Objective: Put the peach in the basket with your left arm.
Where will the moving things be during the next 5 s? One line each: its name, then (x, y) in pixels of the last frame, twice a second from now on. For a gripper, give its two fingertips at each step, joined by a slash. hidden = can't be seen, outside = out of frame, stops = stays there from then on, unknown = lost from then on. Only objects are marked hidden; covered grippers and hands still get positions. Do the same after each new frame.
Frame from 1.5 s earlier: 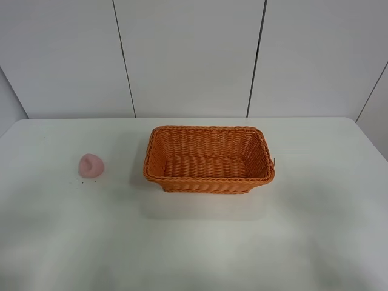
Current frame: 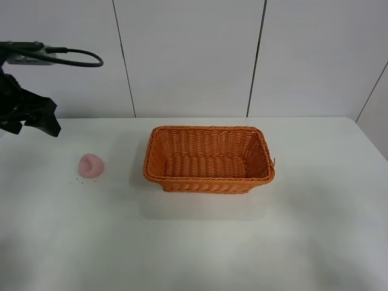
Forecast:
pink peach: (92, 166) (91, 167) (90, 168) (88, 156) (84, 129) (116, 115) (177, 134) (201, 163) (199, 165) (201, 167) (203, 168)
left gripper: (16, 133)/(56, 136) (41, 148)/(75, 150) (66, 163)/(93, 164) (78, 157)/(100, 159) (76, 127)/(91, 130) (110, 111)/(119, 116) (174, 131)/(179, 136) (195, 159)/(205, 167) (174, 151)/(195, 160) (139, 128)/(160, 134) (102, 112)/(124, 114)

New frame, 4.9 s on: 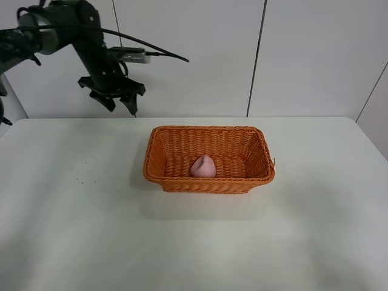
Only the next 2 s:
left gripper: (112, 111)/(134, 115) (75, 113)/(98, 114) outside outside outside

